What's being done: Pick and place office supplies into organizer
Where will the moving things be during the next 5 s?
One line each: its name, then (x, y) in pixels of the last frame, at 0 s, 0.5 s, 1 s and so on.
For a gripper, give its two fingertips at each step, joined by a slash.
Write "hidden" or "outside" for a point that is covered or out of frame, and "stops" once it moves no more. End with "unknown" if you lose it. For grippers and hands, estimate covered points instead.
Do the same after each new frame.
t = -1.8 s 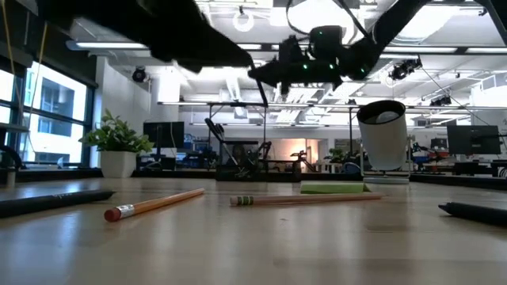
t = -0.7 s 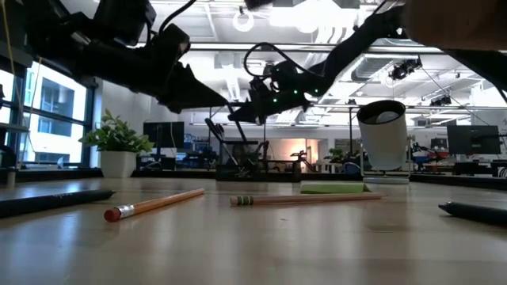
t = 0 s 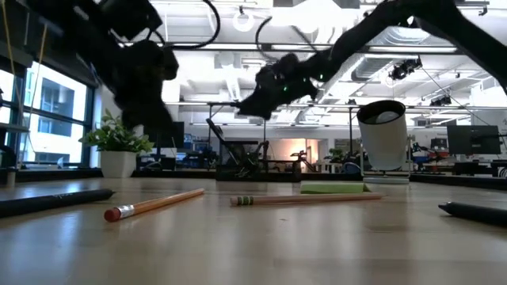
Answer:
robot's left gripper: (175, 136)/(175, 135) (78, 121)/(78, 121) (30, 147)/(27, 146) outside outside outside outside (19, 147)/(18, 147) (11, 176)/(7, 177) (3, 200)/outside (9, 149)/(5, 150)
robot's right gripper: (235, 107)/(235, 113) (239, 102)/(237, 107) (289, 71)/(286, 75) (331, 58)/(327, 64) (333, 69)/(330, 73) (333, 70)/(330, 74) (333, 72)/(330, 76) (341, 94)/(337, 98) stops

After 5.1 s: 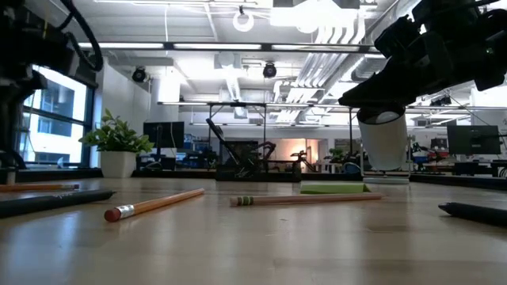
orange pencil: (27, 188) (28, 188) (36, 188) (95, 166) (185, 131) (239, 187) (244, 193) (244, 193) (244, 193) (243, 192) (243, 158)
robot's left gripper: (2, 149)/outside outside outside (64, 184)/(64, 184) (197, 122)/(197, 122) (213, 106)/(213, 106) (217, 98)/(217, 98) (179, 129)/(179, 129) (145, 117)/(145, 117) (137, 111)/(137, 111) (153, 105)/(153, 105)
robot's right gripper: (343, 98)/(339, 102) (343, 98)/(339, 103) (343, 99)/(339, 103) (341, 95)/(337, 99) (342, 97)/(338, 101) (336, 112)/(333, 117) (314, 118)/(306, 123) (242, 157)/(235, 158) (219, 194)/(212, 190) (215, 196)/(214, 194) (240, 176)/(239, 175)

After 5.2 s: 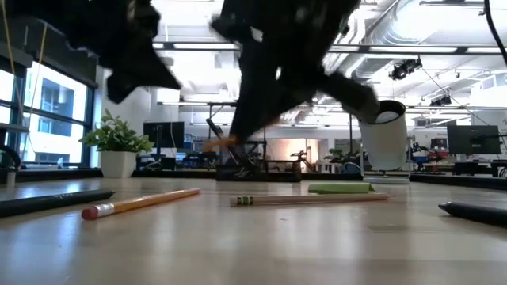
orange pencil: (244, 135) (246, 100) (249, 80) (253, 83) (258, 87) (270, 94) (275, 99) (269, 98) (260, 95) (246, 87) (242, 84)
robot's left gripper: (181, 87)/(181, 87) (225, 60)/(225, 52) (269, 95)/(273, 71) (286, 99)/(291, 67) (294, 70)/(294, 68) (296, 54)/(296, 54) (303, 31)/(303, 29) (307, 65)/(305, 34) (295, 76)/(294, 42) (294, 81)/(298, 44) (308, 59)/(308, 26)
robot's right gripper: (242, 138)/(241, 137) (239, 88)/(238, 88) (241, 91)/(240, 90) (244, 93)/(243, 93) (246, 95)/(245, 95) (255, 104)/(254, 103) (263, 110)/(262, 109) (255, 105)/(253, 104) (255, 104)/(253, 102) (242, 93)/(240, 92) (246, 97)/(244, 95)

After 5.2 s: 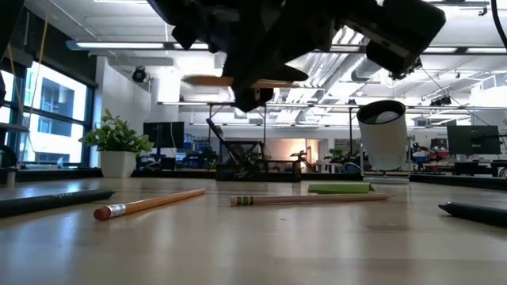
orange pencil: (241, 82) (227, 73) (233, 71) (224, 58) (223, 55) (219, 58) (215, 61) (220, 66) (227, 72) (234, 78) (238, 86)
robot's left gripper: (305, 77)/(308, 45) (303, 81)/(306, 45) (301, 68)/(302, 30) (299, 51)/(298, 11) (307, 43)/(307, 1) (302, 36)/outside (300, 34)/outside (300, 24)/(302, 13) (286, 51)/(286, 50) (282, 92)/(286, 79) (269, 112)/(286, 70)
robot's right gripper: (239, 87)/(237, 85) (228, 77)/(226, 75) (225, 62)/(223, 60) (227, 58)/(225, 56) (214, 48)/(212, 46) (209, 55)/(207, 53) (211, 65)/(209, 63) (215, 73)/(213, 71) (218, 90)/(218, 89) (228, 80)/(227, 80) (235, 90)/(235, 90)

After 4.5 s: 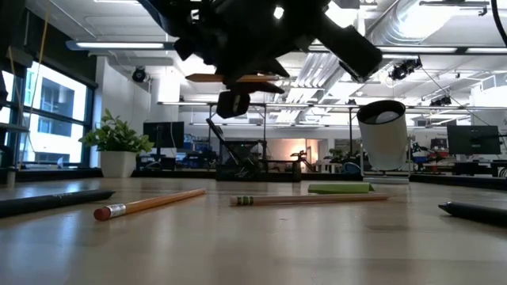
orange pencil: (234, 78) (238, 86) (237, 89) (245, 104) (250, 106) (245, 109) (242, 113) (237, 127) (232, 141) (230, 147) (231, 147)
robot's left gripper: (282, 92)/(286, 79) (269, 112)/(286, 70) (279, 102)/(280, 98) (284, 89)/(285, 88) (270, 72)/(271, 71) (260, 96)/(260, 96) (255, 67)/(255, 67) (248, 85)/(248, 84) (242, 100)/(244, 98) (250, 66)/(255, 57) (261, 20)/(261, 14)
robot's right gripper: (228, 80)/(227, 80) (235, 90)/(235, 90) (233, 90)/(232, 89) (239, 97)/(225, 82) (284, 128)/(278, 118) (323, 91)/(323, 90) (349, 83)/(350, 84) (346, 94)/(346, 94) (340, 83)/(340, 84) (337, 108)/(337, 108) (314, 113)/(312, 115)

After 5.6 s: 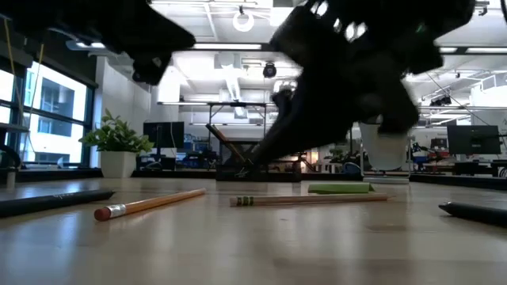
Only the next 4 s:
natural wood pencil with green bands: (311, 199) (309, 198) (307, 197) (306, 197) (308, 197) (310, 196) (308, 196) (301, 196) (296, 196)
robot's left gripper: (194, 43)/(194, 41) (190, 41)/(189, 39) (187, 43)/(185, 40) (196, 17)/(195, 14) outside outside outside stops
robot's right gripper: (257, 162)/(256, 162) (238, 201)/(237, 201) (254, 117)/(254, 117) (230, 113)/(230, 113) (241, 138)/(239, 138) (289, 185)/(284, 182) (300, 194)/(298, 193) (293, 211)/(291, 209) (293, 214)/(292, 213)

